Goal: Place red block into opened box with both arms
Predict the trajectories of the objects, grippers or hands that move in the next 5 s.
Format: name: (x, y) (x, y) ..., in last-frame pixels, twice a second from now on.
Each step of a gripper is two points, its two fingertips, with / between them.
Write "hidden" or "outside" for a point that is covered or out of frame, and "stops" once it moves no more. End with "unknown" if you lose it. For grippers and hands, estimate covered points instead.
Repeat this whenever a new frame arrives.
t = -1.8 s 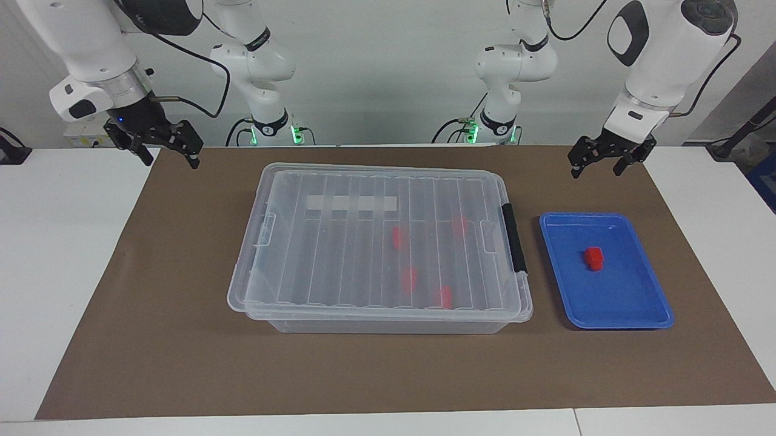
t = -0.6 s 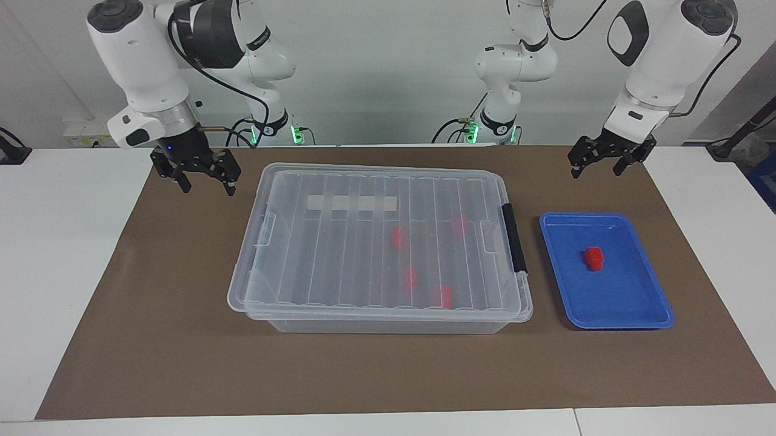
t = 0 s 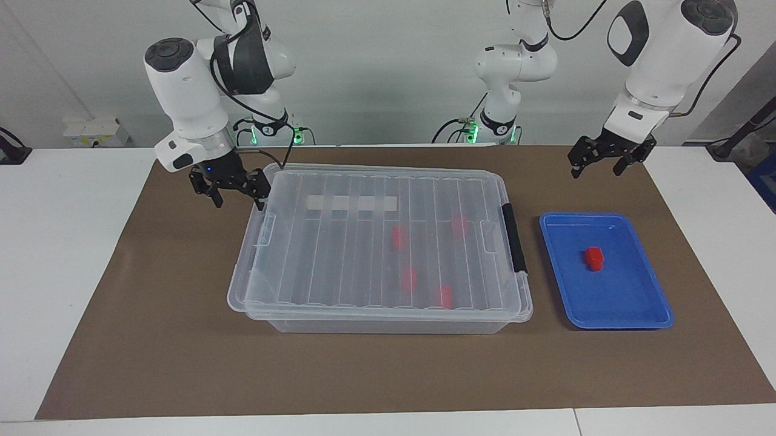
clear plastic lid: (381, 239) (381, 239) (378, 239) (347, 238) (314, 237) (286, 236) (281, 236) stops
robot's left gripper: (578, 175)/(617, 172) (578, 175)/(617, 172) (578, 175)/(617, 172) (578, 175)/(617, 172) (578, 175)/(617, 172) (578, 175)/(617, 172) (578, 175)/(617, 172) (578, 175)/(617, 172) (579, 175)/(617, 172) (611, 211)/(649, 208) (592, 264)/(627, 263)
robot's right gripper: (227, 205)/(264, 207) (229, 203)/(265, 206) (230, 205)/(265, 207) (199, 206)/(234, 209) (158, 204)/(194, 205) (139, 201)/(176, 201) (136, 200)/(173, 201) (132, 197)/(170, 197) (156, 182)/(195, 186) (151, 158)/(191, 167) (143, 159)/(183, 171)

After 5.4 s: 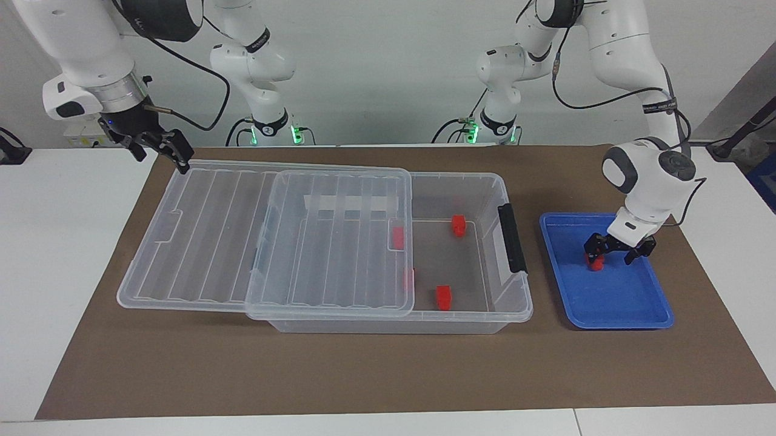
red block: (594, 258) (596, 258) (596, 256) (571, 229) (503, 212) (456, 241) (448, 254) stops
robot's left gripper: (594, 261)/(627, 262) (590, 260)/(619, 260) (586, 259)/(597, 258) (565, 209)/(573, 205) (458, 218)/(468, 214) (449, 247)/(460, 243) (441, 263)/(451, 259) (441, 263)/(451, 259) (437, 264)/(455, 257) (442, 233)/(462, 223) (484, 165)/(520, 150)
robot's right gripper: (144, 158)/(184, 170) (144, 158)/(184, 170) (144, 158)/(184, 170) (144, 158)/(184, 170) (144, 158)/(184, 170) (144, 158)/(184, 170) (144, 158)/(184, 170) (144, 158)/(184, 170) (141, 158)/(180, 170) (125, 190)/(137, 195) (131, 213)/(131, 213)

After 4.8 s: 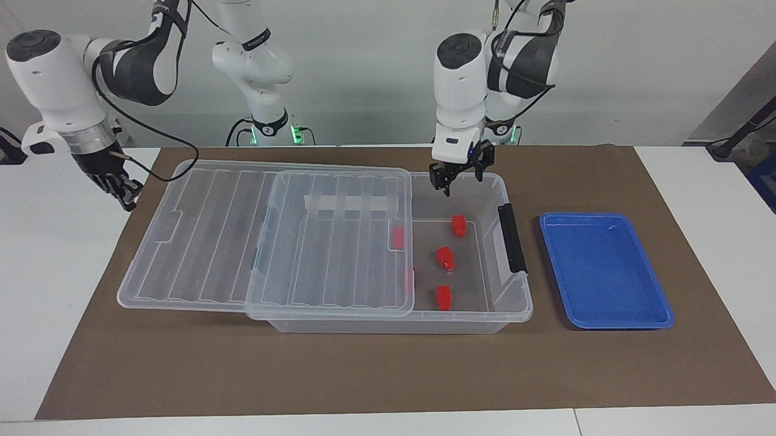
clear plastic lid: (279, 236) (279, 236) (298, 237) (353, 239) (381, 239) stops
robot's left gripper: (449, 196)/(476, 183) (557, 124)/(599, 113) (591, 105)/(634, 96) (599, 132)/(641, 126) (593, 144)/(634, 139) (586, 147)/(626, 144) (584, 183)/(624, 181) (582, 182)/(624, 181) (571, 181)/(613, 177) (573, 177)/(615, 174) (577, 175)/(618, 171)
robot's right gripper: (130, 205)/(131, 205) (135, 221)/(135, 221) (168, 230)/(168, 230) (221, 232)/(221, 232) (245, 230)/(246, 230) (240, 225)/(240, 225) (223, 216)/(224, 216) (183, 189)/(209, 196) (150, 166)/(186, 177) (148, 168)/(188, 177) (153, 165)/(193, 174)

